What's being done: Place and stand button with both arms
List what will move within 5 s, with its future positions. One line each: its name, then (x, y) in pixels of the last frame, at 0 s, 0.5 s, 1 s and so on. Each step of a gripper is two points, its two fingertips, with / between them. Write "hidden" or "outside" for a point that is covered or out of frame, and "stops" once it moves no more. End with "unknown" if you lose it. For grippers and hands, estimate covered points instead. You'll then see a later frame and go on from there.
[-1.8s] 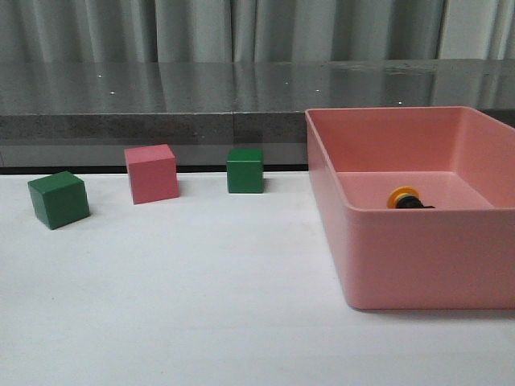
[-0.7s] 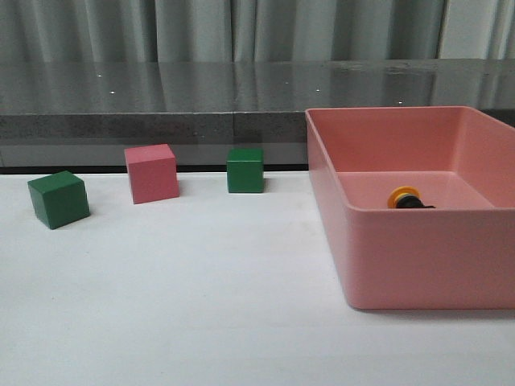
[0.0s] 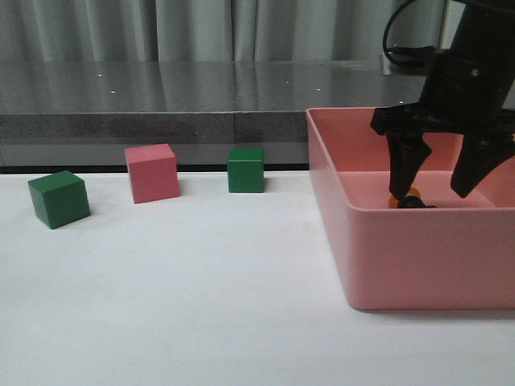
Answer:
yellow-capped push button: (413, 205) (413, 205) (413, 207) (342, 136) (272, 64) (232, 146) (192, 228) stops
robot's right gripper: (402, 194)/(453, 194) (394, 204)/(438, 203) (401, 217)/(430, 217) (401, 170)/(429, 171) (259, 65)/(282, 67) (186, 198)/(198, 183) (179, 231)/(197, 205) (173, 156)/(184, 147) outside outside outside

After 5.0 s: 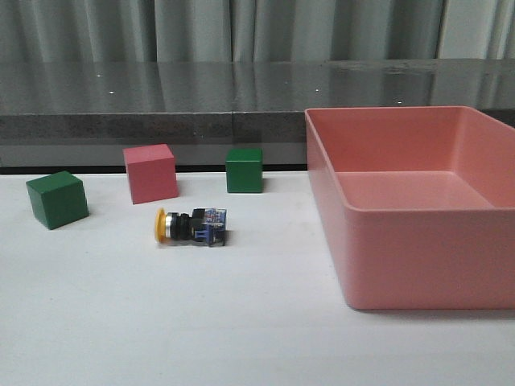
yellow-capped push button: (192, 227) (192, 227) (192, 227) (192, 227) (192, 227) (185, 223) (152, 203) (120, 183) (115, 210) (118, 229) (120, 232)
robot's left gripper: outside outside (61, 105)/(70, 124) (156, 160)/(159, 188) (186, 201)/(190, 229) (184, 226)/(186, 244) (137, 196)/(130, 212) (100, 148)/(83, 168) (110, 194)/(90, 212) (117, 197)/(86, 229) (70, 151)/(41, 186)

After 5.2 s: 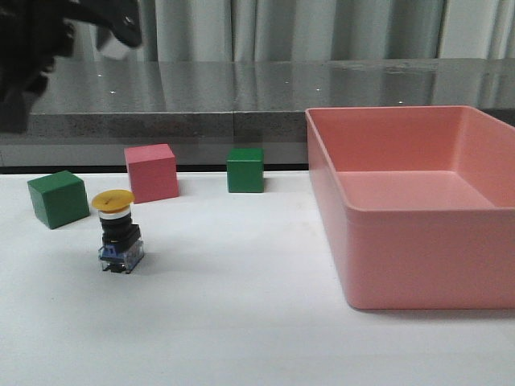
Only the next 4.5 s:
robot's left gripper: (5, 109)/(3, 124) outside outside stops

